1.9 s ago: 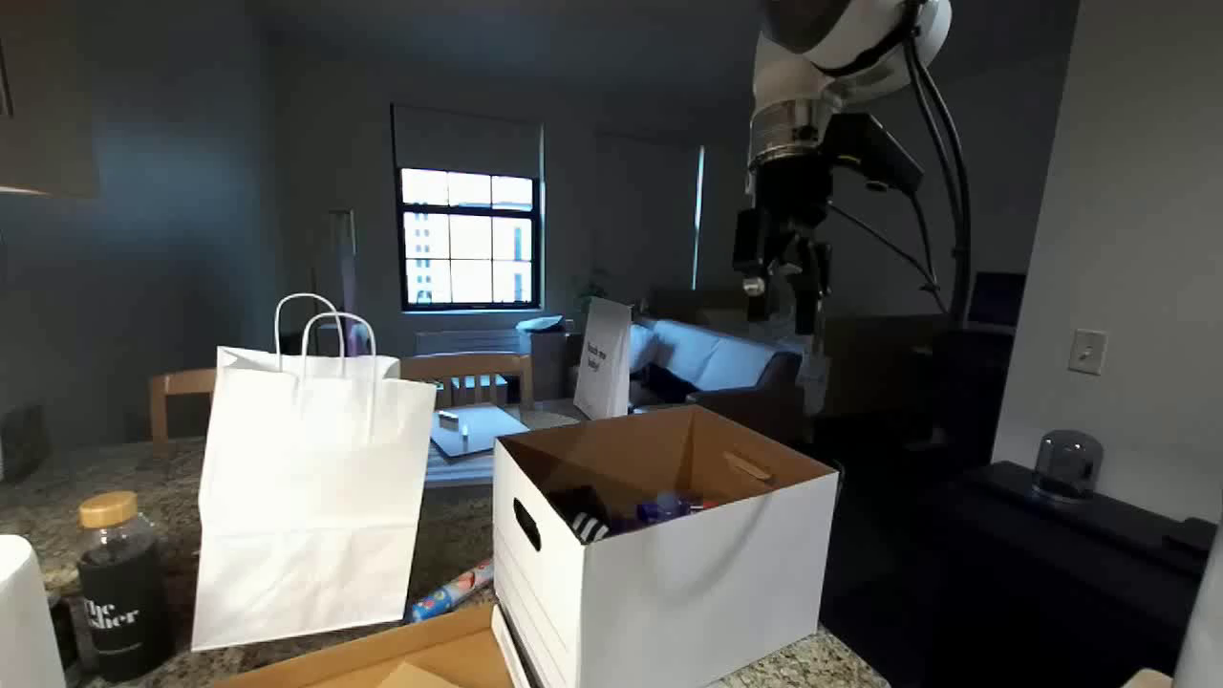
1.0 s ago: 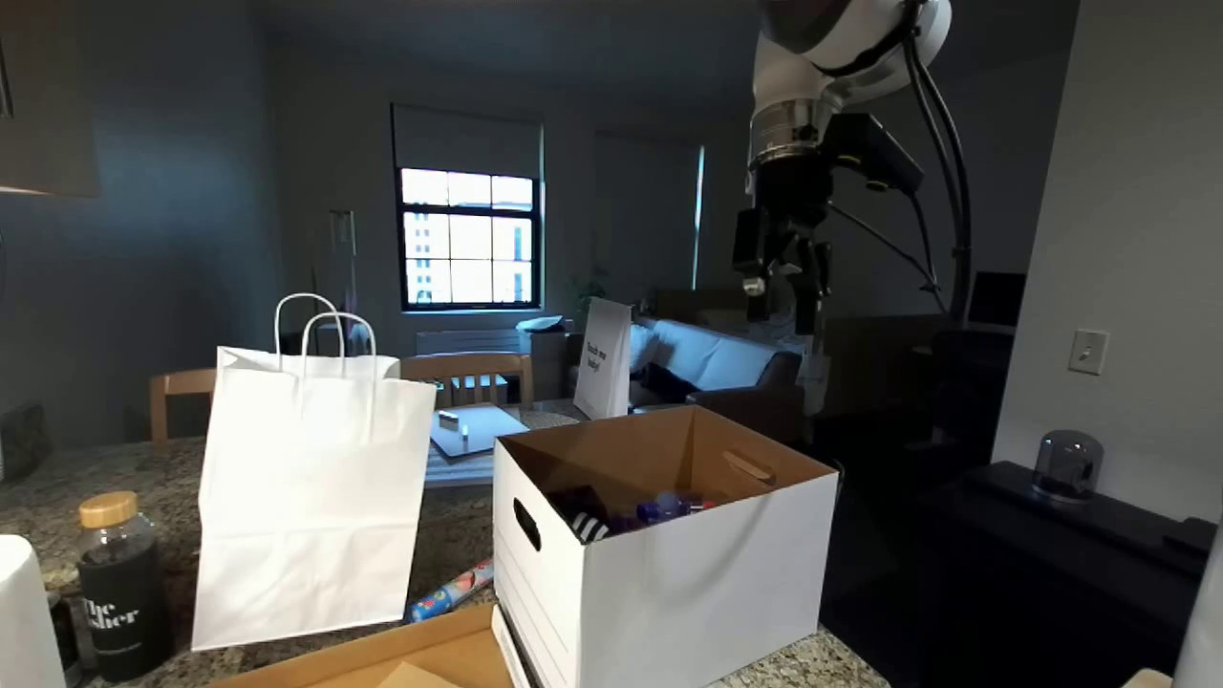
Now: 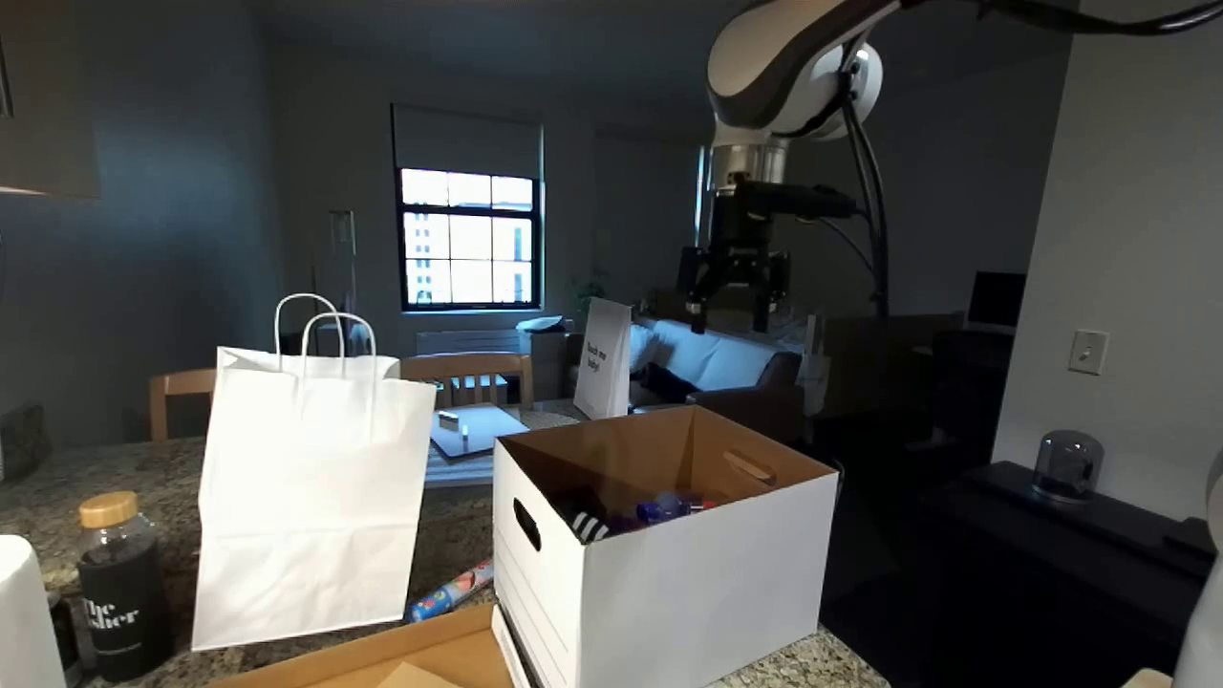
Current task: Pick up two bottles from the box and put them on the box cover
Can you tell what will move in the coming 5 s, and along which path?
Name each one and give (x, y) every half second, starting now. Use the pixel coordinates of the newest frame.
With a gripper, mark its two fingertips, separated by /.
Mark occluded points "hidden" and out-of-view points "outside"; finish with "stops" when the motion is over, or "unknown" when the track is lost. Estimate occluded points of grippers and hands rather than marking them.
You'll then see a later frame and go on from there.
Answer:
gripper: (758, 331)/(701, 333) (745, 357)/(682, 359) (727, 367)/(663, 360) (737, 366)/(677, 355) (728, 359)/(672, 346) (714, 398)/(671, 373) (709, 405)/(669, 377) (684, 425)/(643, 402) (723, 442)/(678, 428) (705, 461)/(662, 443) (705, 463)/(662, 444)

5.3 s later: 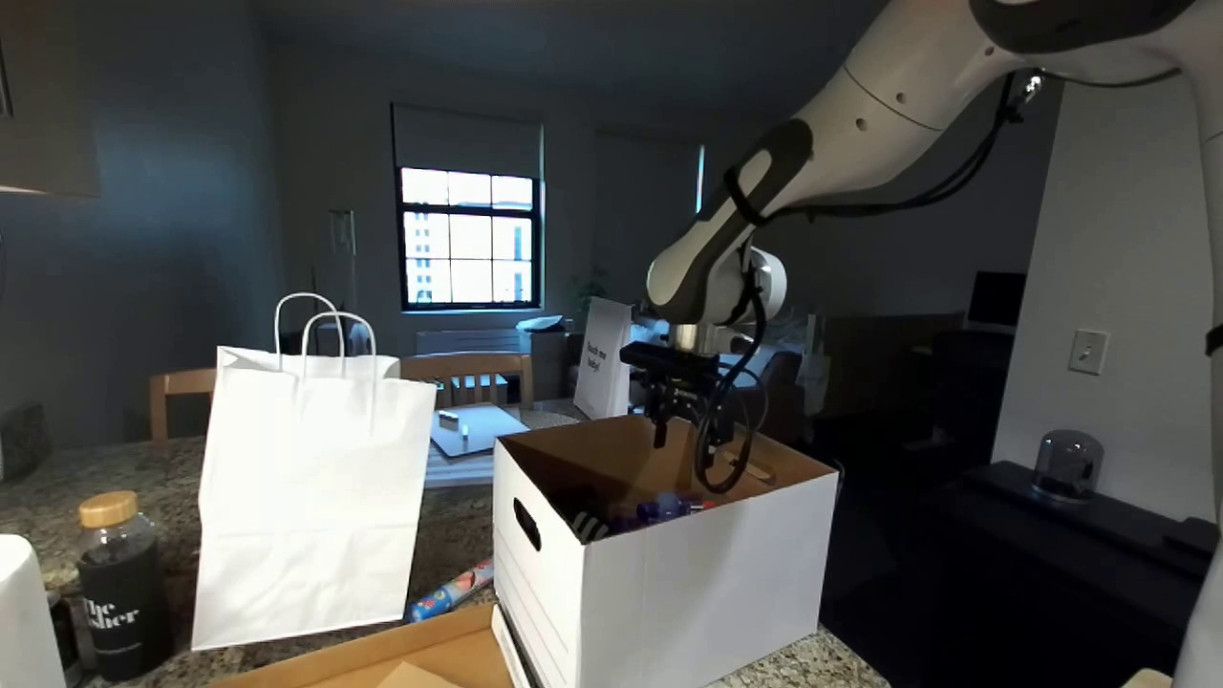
gripper: (705, 467)/(661, 449) (707, 463)/(664, 446) (703, 455)/(662, 438) (699, 467)/(658, 449) (698, 478)/(656, 460) (696, 481)/(654, 463) (696, 483)/(654, 466) (694, 489)/(653, 472) stops

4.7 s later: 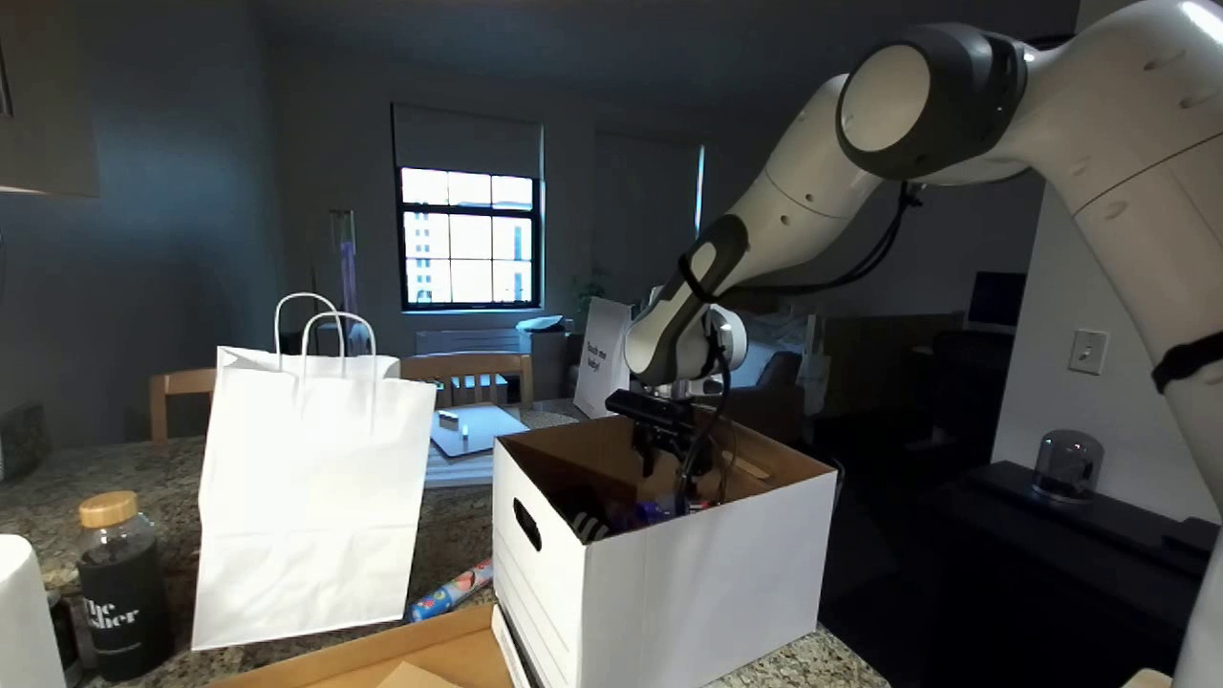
gripper: (690, 493)/(650, 476) (686, 493)/(647, 476) (677, 495)/(637, 479) (669, 498)/(628, 481) (655, 505)/(612, 488) (652, 508)/(610, 490) (652, 508)/(610, 490) (654, 508)/(612, 491) (655, 509)/(613, 491) (661, 515)/(618, 498) (668, 522)/(624, 505)

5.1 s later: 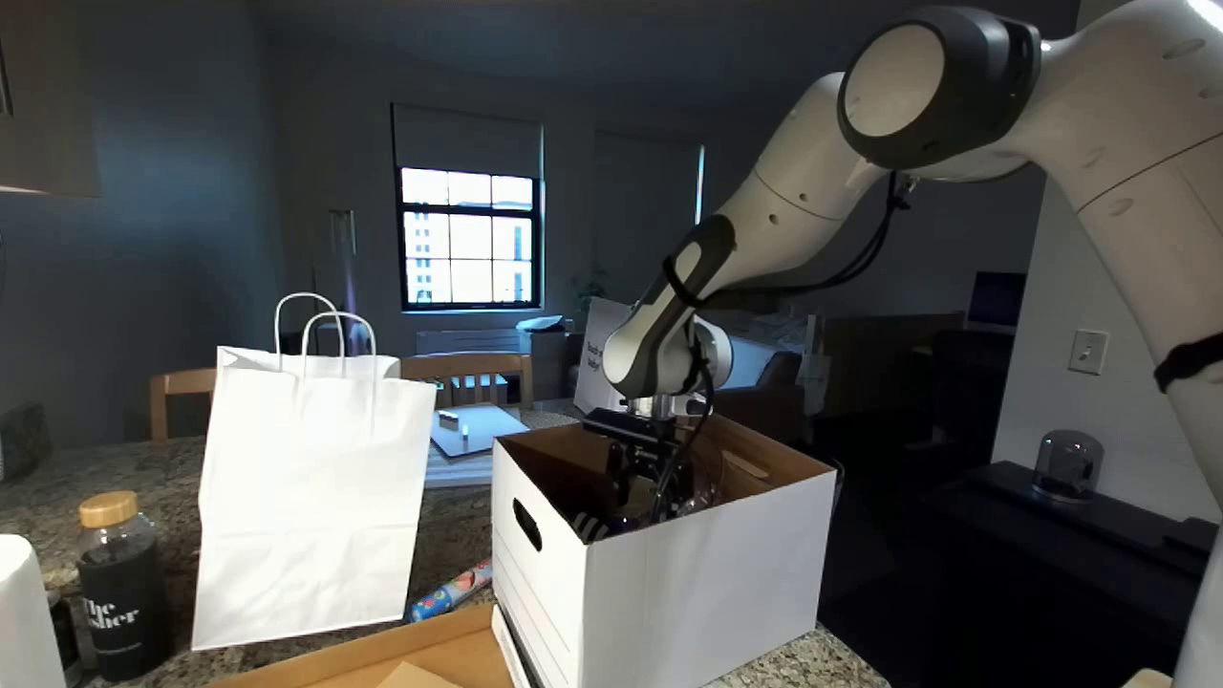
gripper: (669, 523)/(625, 506) (678, 531)/(634, 515) (682, 534)/(636, 519) (683, 525)/(636, 512) (682, 524)/(635, 510) (678, 527)/(631, 513) (673, 531)/(625, 518) (665, 541)/(615, 530) (664, 550)/(614, 540) (652, 556)/(627, 551) (640, 555)/(636, 554)

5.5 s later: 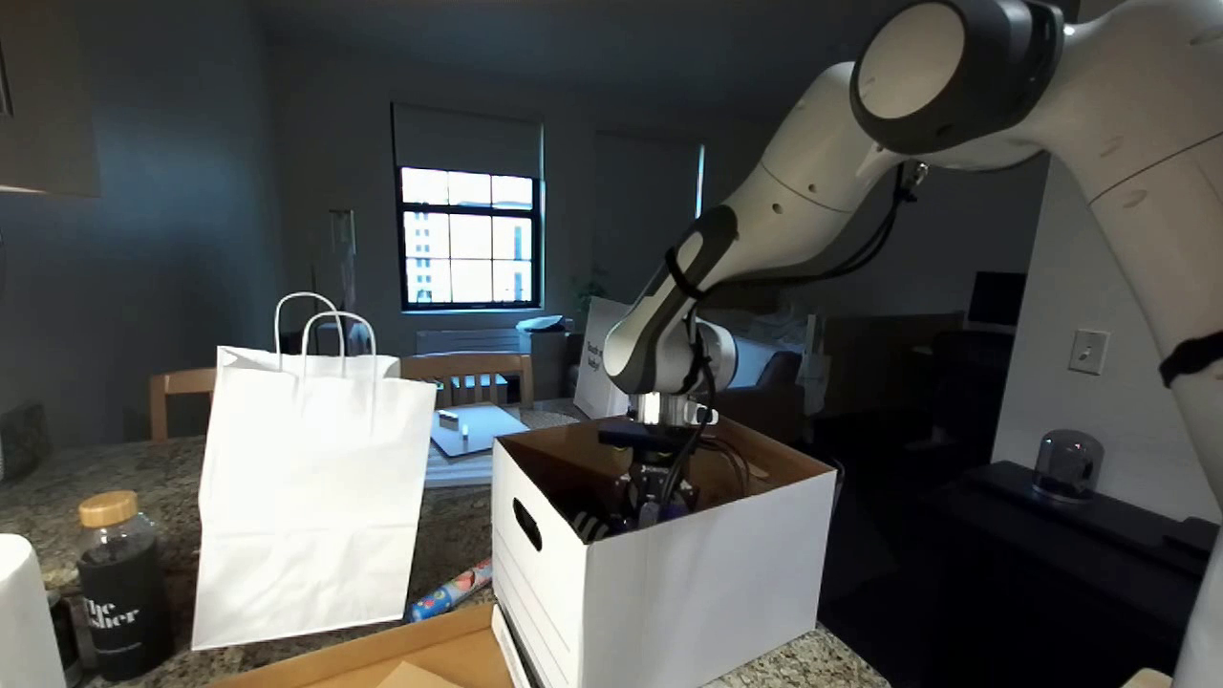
gripper: (656, 547)/(651, 546) (680, 542)/(675, 541) (694, 532)/(681, 529) (709, 530)/(669, 522) (728, 515)/(675, 505) (747, 502)/(696, 490) (751, 486)/(701, 474) (748, 476)/(698, 464) (737, 462)/(689, 451) (721, 455)/(671, 450) (718, 444)/(667, 441)

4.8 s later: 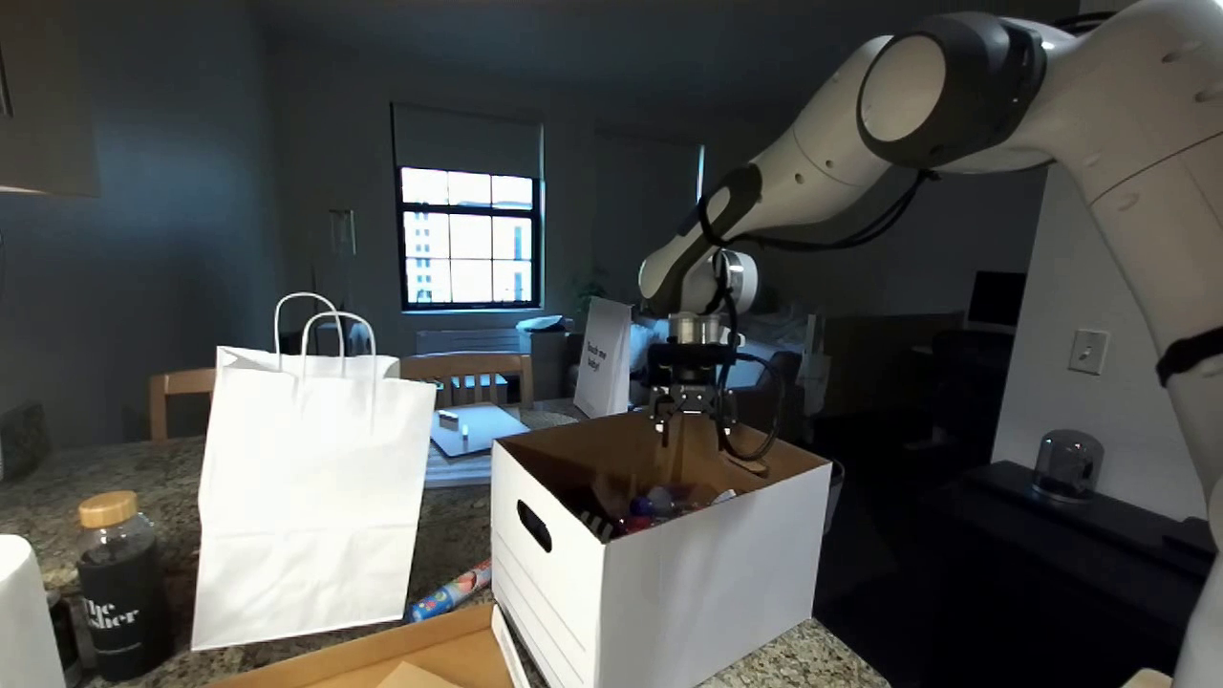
gripper: (719, 450)/(668, 447) (718, 444)/(667, 442) (707, 438)/(658, 436) (692, 436)/(642, 439) (684, 428)/(635, 434) (678, 416)/(630, 419) (681, 396)/(634, 395) (680, 388)/(635, 384) (665, 419)/(617, 417) (663, 447)/(612, 448) (662, 496)/(612, 494)

